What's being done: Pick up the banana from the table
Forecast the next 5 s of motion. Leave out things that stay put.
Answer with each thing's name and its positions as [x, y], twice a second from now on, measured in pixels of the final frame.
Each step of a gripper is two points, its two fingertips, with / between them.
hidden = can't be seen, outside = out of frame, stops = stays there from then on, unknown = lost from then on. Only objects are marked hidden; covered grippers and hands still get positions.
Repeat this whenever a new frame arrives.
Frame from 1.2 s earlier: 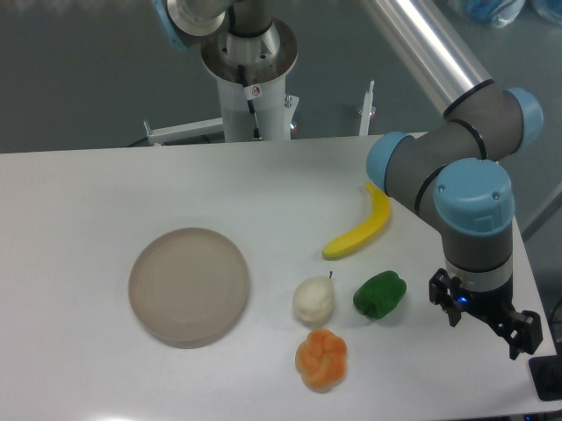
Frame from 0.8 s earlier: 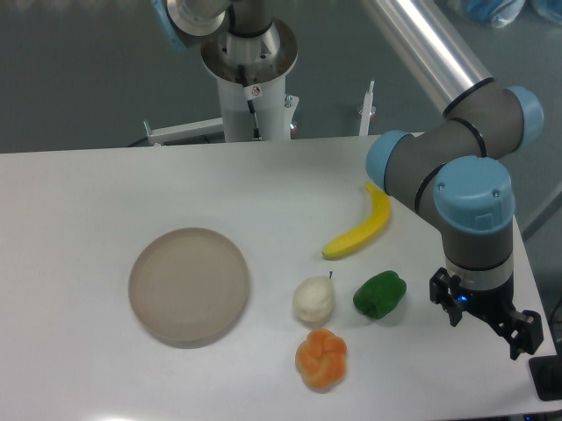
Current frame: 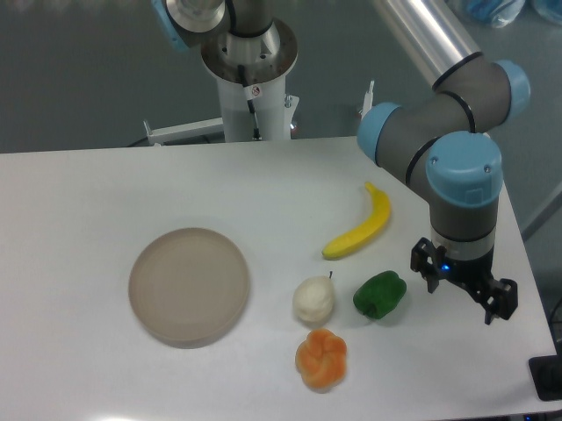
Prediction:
yellow banana: [364, 226] [364, 226] [364, 226] [364, 226] [364, 226] [364, 226] [364, 226] [364, 226] [361, 227] [366, 229] [380, 238]
gripper: [489, 315]/[435, 286] [461, 286]/[410, 257] [439, 266]/[392, 239] [430, 234]/[387, 208] [409, 225]/[369, 202] [398, 222]/[359, 201] [394, 230]/[356, 208] [390, 229]/[355, 210] [380, 228]/[363, 218] [378, 227]/[368, 221] [404, 241]/[394, 236]

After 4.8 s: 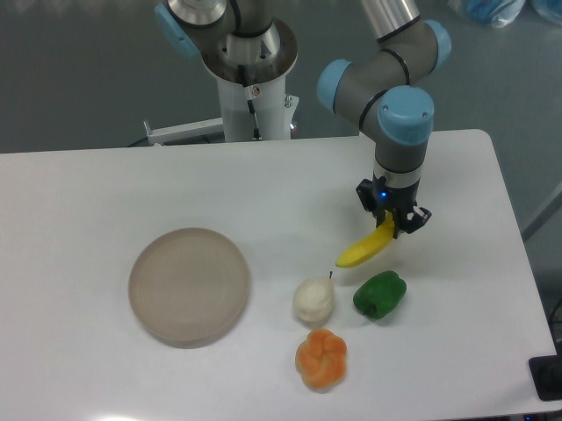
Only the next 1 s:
yellow banana: [373, 232] [392, 246] [403, 249]
gripper: [394, 233]/[385, 228] [419, 245]/[409, 240] [427, 251]/[417, 245]

